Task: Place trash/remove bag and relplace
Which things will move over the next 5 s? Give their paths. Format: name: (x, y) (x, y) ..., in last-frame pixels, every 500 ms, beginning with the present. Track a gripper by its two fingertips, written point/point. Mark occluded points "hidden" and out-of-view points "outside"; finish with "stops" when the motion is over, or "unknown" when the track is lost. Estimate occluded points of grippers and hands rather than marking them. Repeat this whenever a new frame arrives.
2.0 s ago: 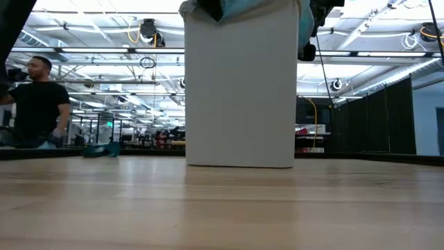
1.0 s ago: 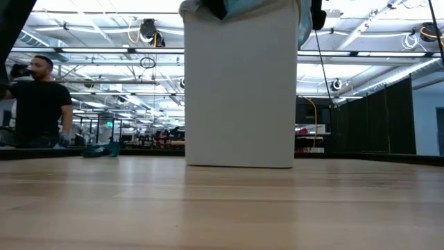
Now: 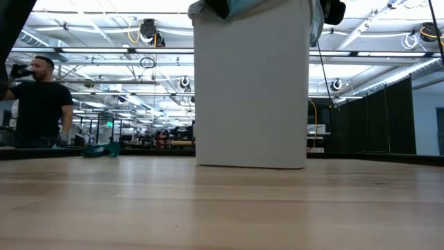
white trash bin: (251, 83) (251, 83) (245, 84) (241, 84) (240, 84) (240, 83) (240, 83) (240, 83) (239, 84) (231, 86) (218, 88)
light blue bin liner: (262, 8) (262, 8) (255, 10) (251, 10) (253, 9) (254, 7) (254, 7) (254, 7) (250, 8) (233, 15) (218, 21)
robot's left gripper: (229, 13)/(228, 7) (231, 13)/(230, 6) (231, 12)/(231, 6) (230, 11)/(229, 5) (234, 12)/(234, 10) (237, 9)/outside outside outside (189, 4)/outside (188, 4)/(188, 2) outside
robot's right gripper: outside outside (303, 11)/(303, 11) (298, 14)/(298, 14) outside outside outside (275, 3)/(275, 3) outside (260, 4)/(260, 4) (259, 5)/(259, 5)

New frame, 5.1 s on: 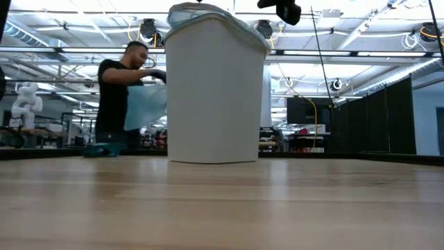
white trash bin: (215, 89) (215, 89) (215, 89) (215, 89) (216, 91) (205, 90) (201, 91) stops
light blue bin liner: (215, 22) (215, 22) (215, 22) (217, 25) (219, 28) (216, 27) (204, 26) (195, 26) (196, 25) (196, 26) (195, 29)
robot's left gripper: outside outside outside (213, 14)/(211, 5) (213, 17)/(213, 14) (224, 20)/(224, 20) outside (223, 2)/outside outside outside outside
robot's right gripper: (259, 5)/(259, 5) (259, 7)/(259, 7) (260, 8)/(260, 8) (260, 8)/(260, 8) (261, 8)/(261, 8) (268, 5)/(268, 5) outside outside outside outside (221, 1)/(219, 9)

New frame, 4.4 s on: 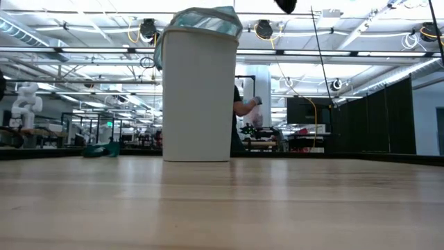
white trash bin: (198, 92) (199, 92) (199, 92) (202, 91) (211, 83) (206, 74) (206, 69) (210, 68) stops
light blue bin liner: (196, 25) (195, 28) (193, 31) (195, 31) (204, 16) (201, 1) hidden hidden hidden hidden hidden
robot's right gripper: outside outside/(224, 1) (221, 20)/(218, 28) (215, 47)/(215, 51) (222, 20)/(222, 20) outside outside outside outside outside outside/(234, 2)

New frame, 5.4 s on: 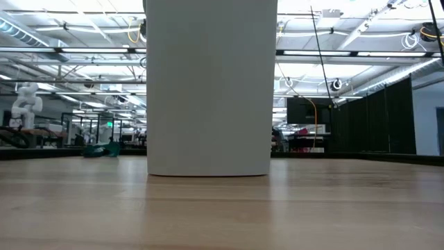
white trash bin: (210, 68) (214, 69) (217, 71) (219, 72) (219, 73) (221, 73) (223, 74) (222, 74) (222, 74) (219, 74) (214, 74)
light blue bin liner: hidden (148, 7) (152, 10) (154, 11) (176, 10) (231, 9) (285, 7) (285, 6) (285, 5) (283, 6) (281, 8)
robot's right gripper: outside/(229, 10) (231, 9)/(236, 21) (234, 15)/(234, 16) (234, 19)/(234, 19) (239, 18)/(239, 18) (249, 22)/(249, 22) (252, 55)/(252, 55) (253, 37)/(253, 37) (260, 19)/(262, 24) (252, 17)/(252, 17) (242, 38)/(242, 38)

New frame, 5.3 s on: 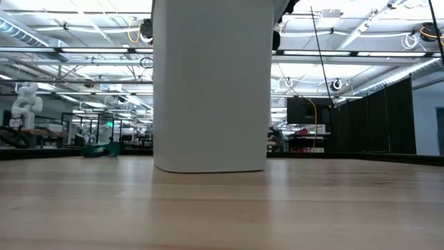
robot's right gripper: (241, 34)/(241, 34) (245, 21)/(245, 22) outside outside outside stops

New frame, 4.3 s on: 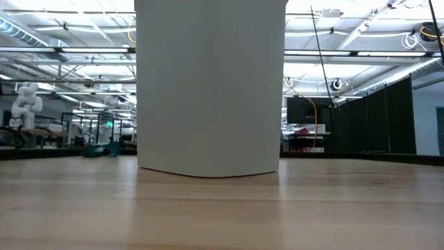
white trash bin: (210, 70) (213, 70) (216, 70) (219, 70) (219, 70) (219, 70) (226, 70) (236, 70) (243, 70) stops
light blue bin liner: hidden hidden hidden hidden hidden (142, 10) (155, 8) (163, 10) (169, 12) (167, 13) (157, 16)
robot's left gripper: outside outside outside outside outside outside (153, 9)/(153, 9) (173, 29)/(173, 29) (163, 12)/(164, 9) (159, 19)/(166, 4) (138, 2)/outside
robot's right gripper: outside outside outside outside outside outside (217, 0)/(217, 0) (221, 6)/(221, 6) (223, 13)/(223, 13) (224, 14)/(224, 15) (226, 18)/(226, 19)

